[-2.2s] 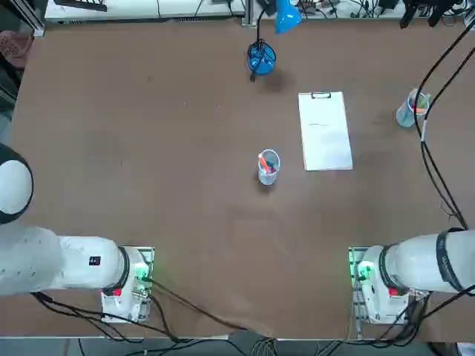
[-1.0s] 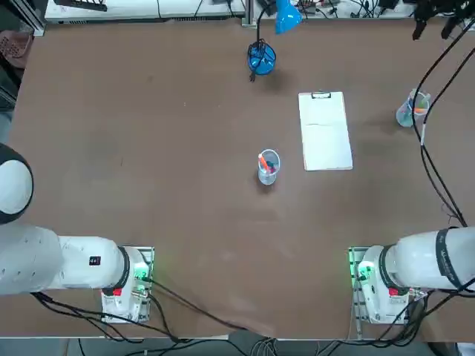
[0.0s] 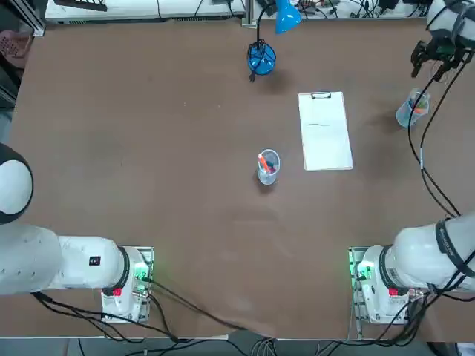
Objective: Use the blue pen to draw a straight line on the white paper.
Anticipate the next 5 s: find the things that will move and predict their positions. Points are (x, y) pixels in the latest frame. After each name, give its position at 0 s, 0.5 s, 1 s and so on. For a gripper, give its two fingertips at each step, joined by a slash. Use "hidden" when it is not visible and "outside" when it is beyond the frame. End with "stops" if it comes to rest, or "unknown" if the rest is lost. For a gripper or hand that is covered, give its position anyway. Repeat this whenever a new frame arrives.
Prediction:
right gripper: (413, 76)/(436, 80) (407, 88)/(428, 93) (405, 92)/(424, 97) (402, 96)/(420, 100) (403, 99)/(419, 103) (405, 100)/(419, 105) stops

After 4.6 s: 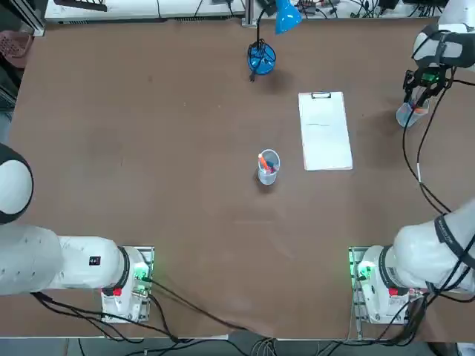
blue pen: (410, 106) (410, 106) (410, 105) (411, 104) (412, 101) (416, 96) (425, 88) (429, 70) (413, 58) (391, 68) (373, 89)
right gripper: (406, 102)/(418, 105) (406, 101)/(418, 105) (407, 102)/(415, 105) (409, 101)/(415, 103) (410, 97)/(416, 100) (415, 90)/(422, 93) (425, 80)/(433, 82) (429, 63)/(438, 65) (413, 51)/(423, 52) (391, 63)/(400, 62) (372, 85)/(380, 85)

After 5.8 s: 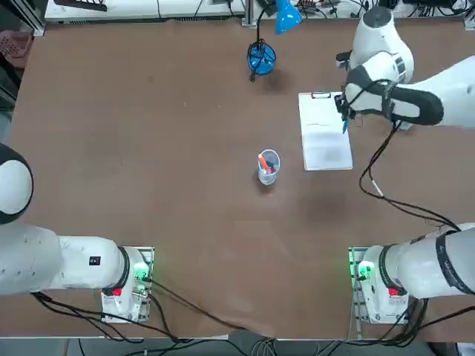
blue pen: (347, 120) (343, 124) (339, 127) (335, 128) (332, 129) (330, 129) (324, 130) (320, 130) (320, 127) (334, 113) (360, 95)
right gripper: (344, 119)/(350, 119) (340, 123)/(346, 123) (336, 127)/(342, 127) (332, 128)/(338, 128) (329, 129)/(335, 128) (326, 129)/(332, 129) (321, 130)/(327, 130) (317, 130)/(323, 130) (316, 126)/(323, 126) (330, 111)/(338, 111) (356, 92)/(365, 90)

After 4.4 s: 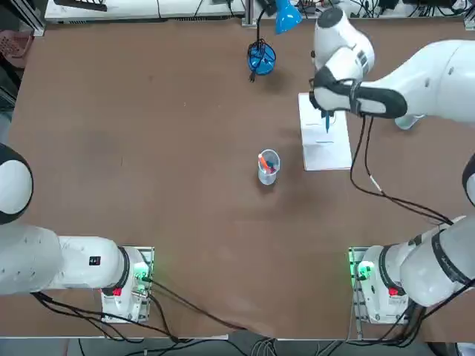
blue pen: (328, 118) (353, 97) (382, 89) (414, 84) (430, 84) (429, 86) (424, 88) (419, 90) (415, 94) (413, 96) (411, 99)
right gripper: (324, 116)/(331, 116) (348, 94)/(357, 93) (378, 86)/(388, 84) (412, 79)/(422, 76) (430, 78)/(439, 75) (431, 79)/(438, 77) (427, 82)/(434, 79) (422, 85)/(429, 82) (418, 88)/(425, 87) (416, 90)/(423, 89) (413, 94)/(421, 92)

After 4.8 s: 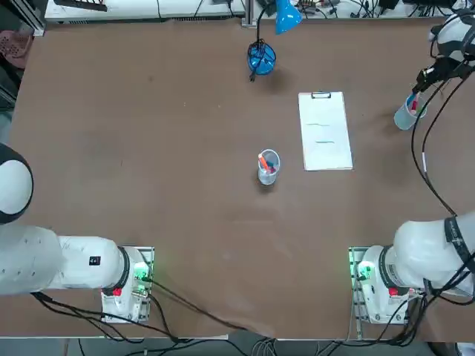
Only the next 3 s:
right gripper: (414, 93)/(422, 91) (413, 95)/(420, 93) (410, 93)/(425, 90) (413, 77)/(433, 71) (413, 47)/(433, 42) (406, 22)/(429, 19) outside

